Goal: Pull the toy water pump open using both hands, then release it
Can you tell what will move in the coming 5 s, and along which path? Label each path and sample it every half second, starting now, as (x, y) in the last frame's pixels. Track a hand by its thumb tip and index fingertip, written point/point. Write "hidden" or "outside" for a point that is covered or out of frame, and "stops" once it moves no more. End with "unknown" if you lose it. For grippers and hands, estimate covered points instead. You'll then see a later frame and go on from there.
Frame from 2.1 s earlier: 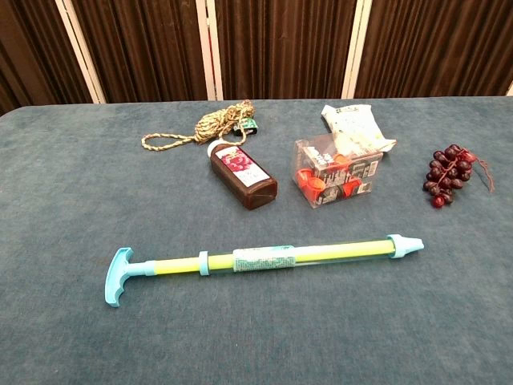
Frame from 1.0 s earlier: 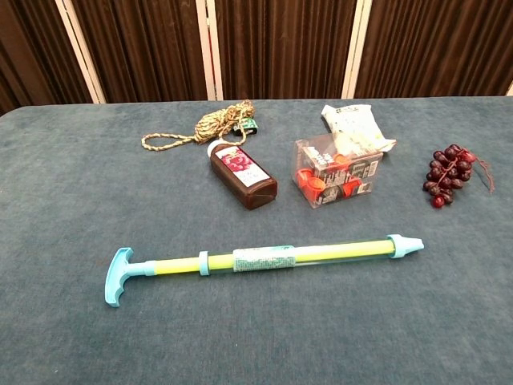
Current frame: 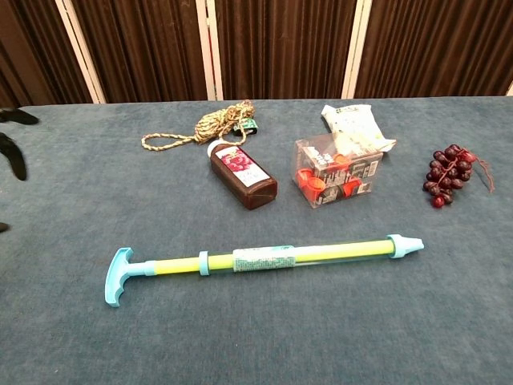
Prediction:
blue and yellow toy water pump: (263, 259) (263, 259) (263, 259) (263, 259) (252, 244) (249, 233) (268, 236) (286, 233) (299, 226) (313, 213) (318, 210)
left robot hand: (7, 227)/(22, 178) (97, 247)/(99, 216) (146, 265)/(141, 239) (164, 278)/(156, 254) (169, 276)/(157, 258) (179, 269)/(163, 255) (193, 268)/(173, 251) (203, 264)/(183, 245) (210, 255)/(191, 235) (217, 243)/(197, 222) (221, 239)/(200, 218)
right robot hand: outside outside outside outside outside outside outside outside outside (507, 197)/(495, 156) (498, 203)/(490, 169)

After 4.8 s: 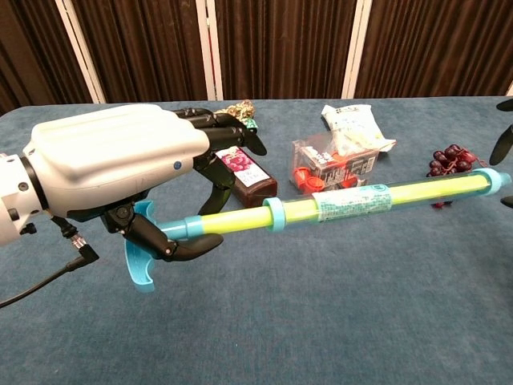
blue and yellow toy water pump: (319, 209) (317, 213) (321, 213) (325, 217) (329, 216) (336, 209) (349, 198) (359, 178) (351, 168) (374, 233) (368, 233)
left robot hand: (221, 238)/(200, 217) (221, 241)/(200, 219) (224, 243)/(204, 221) (227, 242)/(207, 219) (229, 240)/(208, 218) (225, 236)/(204, 215) (202, 236)/(182, 214) (154, 224)/(136, 204) (121, 218)/(105, 198) (82, 259)/(155, 150) (14, 237)/(76, 120)
right robot hand: (502, 201)/(491, 164) (492, 207)/(487, 176) (480, 208)/(471, 170) (469, 220)/(462, 186) (468, 220)/(464, 191) (472, 213)/(470, 189) outside outside outside outside outside

